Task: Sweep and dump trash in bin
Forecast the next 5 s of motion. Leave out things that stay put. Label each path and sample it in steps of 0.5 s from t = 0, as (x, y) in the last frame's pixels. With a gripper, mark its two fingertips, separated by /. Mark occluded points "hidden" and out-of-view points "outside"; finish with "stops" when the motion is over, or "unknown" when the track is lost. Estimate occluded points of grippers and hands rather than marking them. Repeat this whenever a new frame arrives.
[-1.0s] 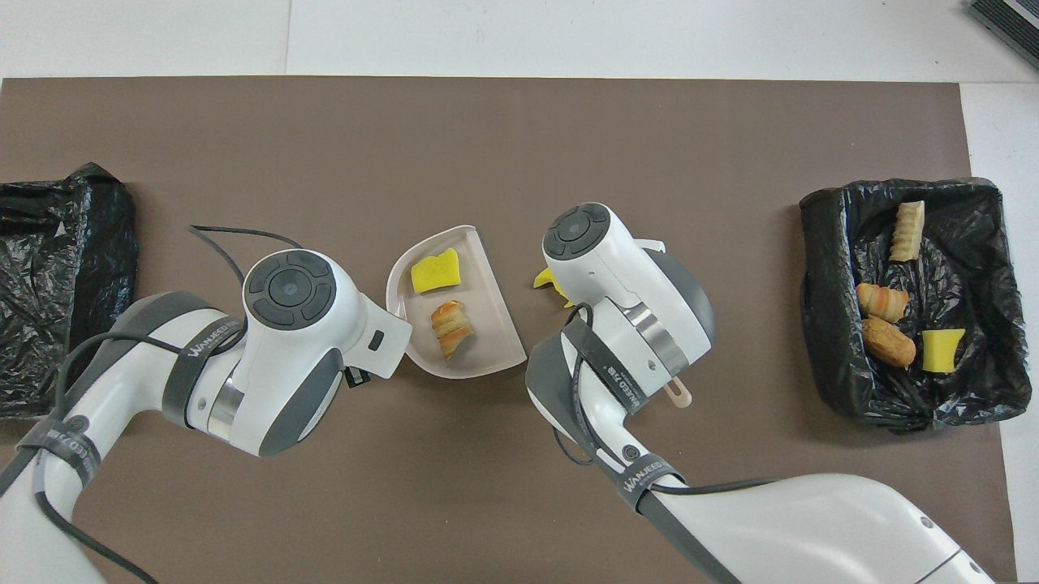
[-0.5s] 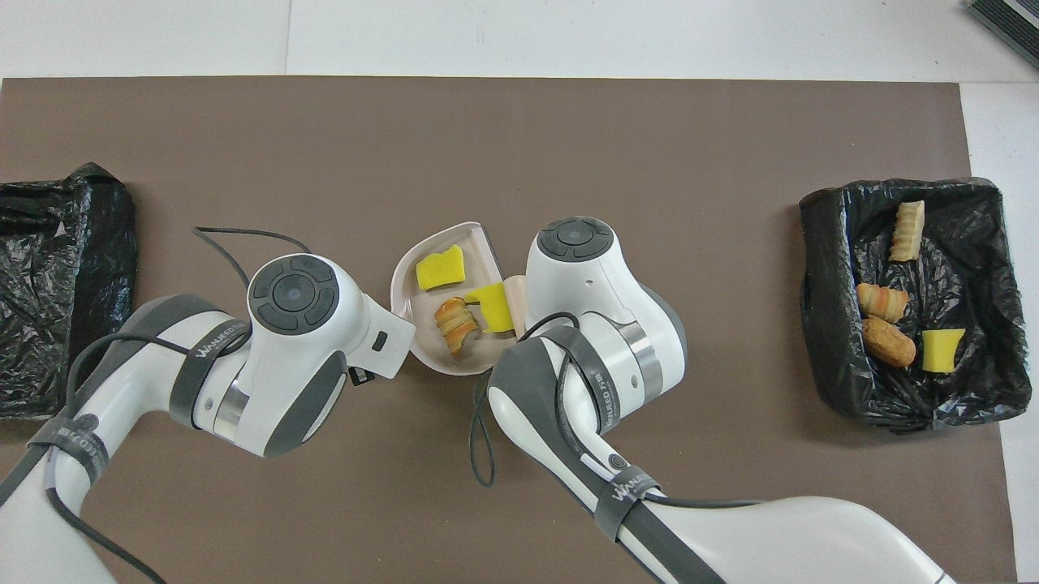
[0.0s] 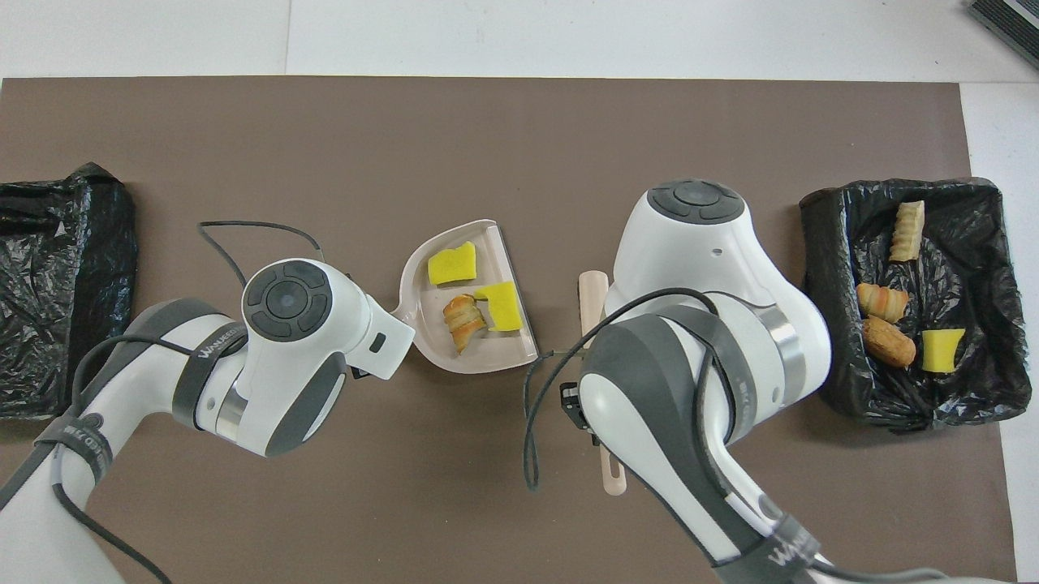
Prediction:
beige dustpan: (456, 302) (423, 264) (360, 215) (220, 214) (60, 250) (6, 260) (3, 266) hidden hidden (23, 273) (132, 261)
beige hand brush: (601, 376) (617, 417) (586, 434) (545, 459) (542, 459) stops
yellow sponge piece: (451, 263) (417, 226) (355, 175) (219, 172) (48, 205) hidden hidden hidden hidden hidden hidden
yellow sponge piece: (500, 305) (468, 272) (408, 224) (264, 230) (86, 277) (5, 294) (6, 296) (21, 318) (19, 318) hidden (18, 318)
small croissant: (463, 321) (430, 286) (368, 240) (228, 240) (54, 279) hidden hidden (8, 287) (6, 287) hidden hidden
robot's left gripper: (367, 337)/(362, 318) (334, 306)/(329, 286) (257, 253)/(252, 233) (107, 249)/(104, 228) outside outside outside outside outside outside outside
robot's right gripper: (616, 433)/(596, 433) (651, 480)/(632, 481) (606, 486)/(587, 487) (561, 506)/(544, 507) (555, 506)/(538, 507) (550, 510)/(528, 511) (582, 459)/(521, 459) (681, 329)/(617, 333) (803, 291)/(741, 282) (862, 261)/(792, 252) (1026, 274)/(930, 258)

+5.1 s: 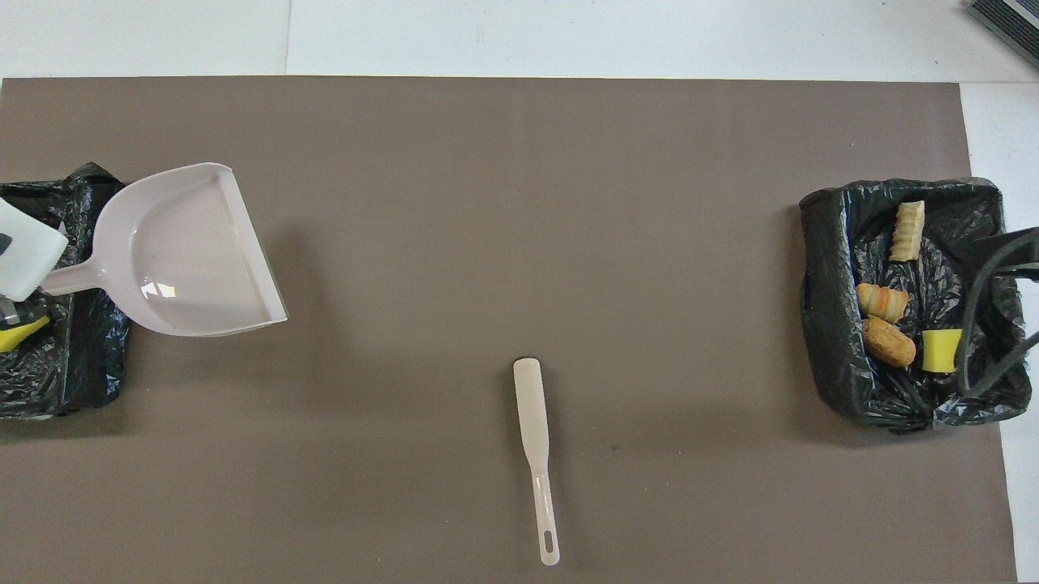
beige dustpan: (172, 256) (292, 234) (400, 217) (490, 221) (526, 229) stops
robot's left gripper: (32, 296)/(25, 272) (213, 307)/(197, 292) (386, 304)/(365, 300) (500, 290)/(479, 291) (553, 297)/(525, 299) (469, 234)/(403, 241) (315, 202)/(247, 197) (172, 228)/(97, 217) (124, 278)/(37, 264) (123, 289)/(37, 276) (125, 278)/(39, 266)
robot's right gripper: outside/(966, 265) outside/(985, 300) outside/(972, 293) stops

